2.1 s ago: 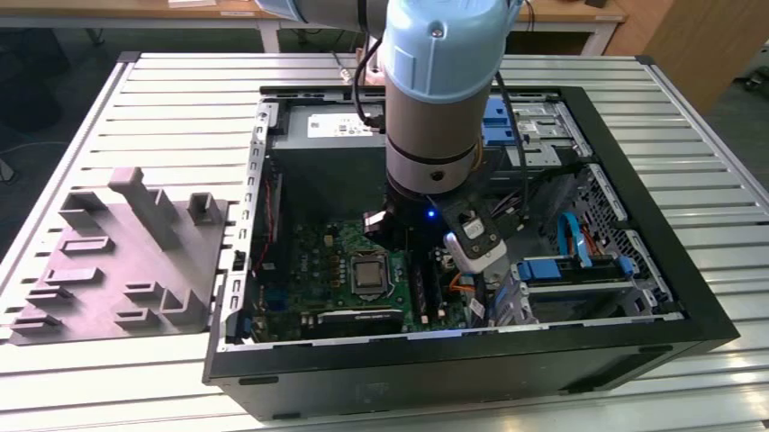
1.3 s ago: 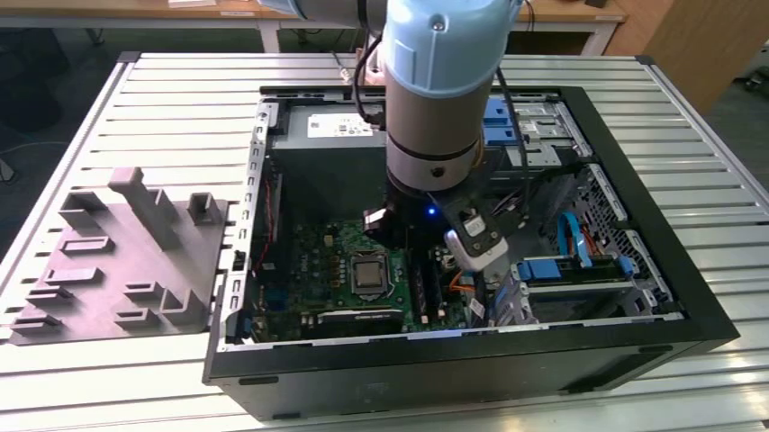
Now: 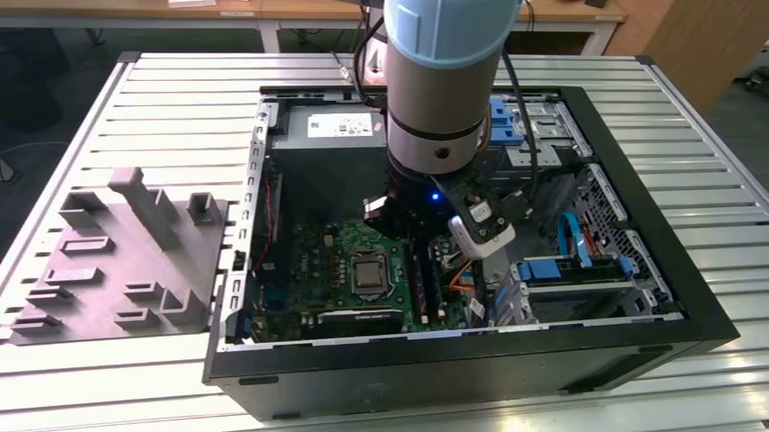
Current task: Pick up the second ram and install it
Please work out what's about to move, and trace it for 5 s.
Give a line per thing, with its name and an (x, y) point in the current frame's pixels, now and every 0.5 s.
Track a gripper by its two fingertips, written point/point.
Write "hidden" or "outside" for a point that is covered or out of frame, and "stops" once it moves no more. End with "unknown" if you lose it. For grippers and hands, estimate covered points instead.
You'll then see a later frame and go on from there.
gripper: (426, 254)/(419, 255) (423, 254)/(422, 254) (423, 254)/(423, 254) (423, 254)/(423, 254) (423, 254)/(423, 254) (422, 252)/(422, 252) (422, 247)/(421, 247) (420, 240)/(420, 240) (419, 234)/(419, 235) stops

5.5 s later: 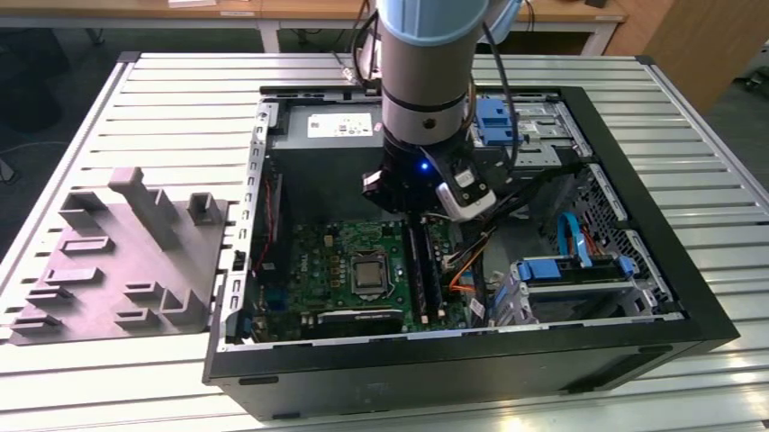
gripper: (416, 228)/(416, 228) (416, 229)/(416, 229) (416, 229)/(416, 229) (416, 230)/(416, 230) (416, 230)/(415, 230) (416, 230)/(416, 230) (416, 226)/(416, 226) (417, 225)/(416, 225) (417, 231)/(417, 231) (419, 239)/(419, 239) (420, 246)/(420, 246)

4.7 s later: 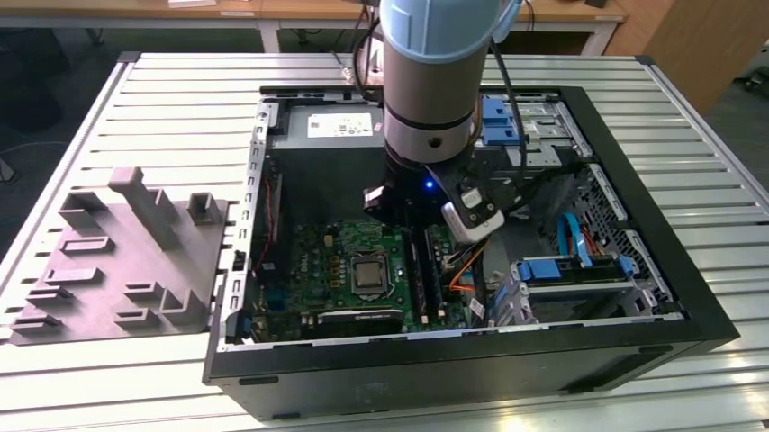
gripper: (419, 242)/(419, 242) (420, 248)/(420, 248) (422, 256)/(422, 256) (423, 266)/(423, 266) (424, 273)/(424, 273) (425, 279)/(425, 279) (425, 282)/(425, 282) stops

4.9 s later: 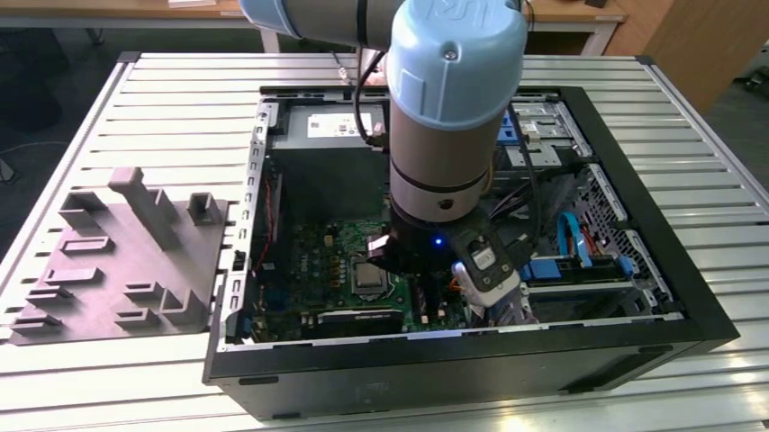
gripper: (426, 287)/(425, 287) (425, 287)/(425, 287) (425, 288)/(425, 288) (425, 289)/(425, 289) (425, 289)/(425, 289) (425, 288)/(425, 288) (426, 284)/(426, 284) (428, 278)/(428, 278) (428, 278)/(428, 278) (427, 272)/(427, 272) (426, 265)/(425, 265)

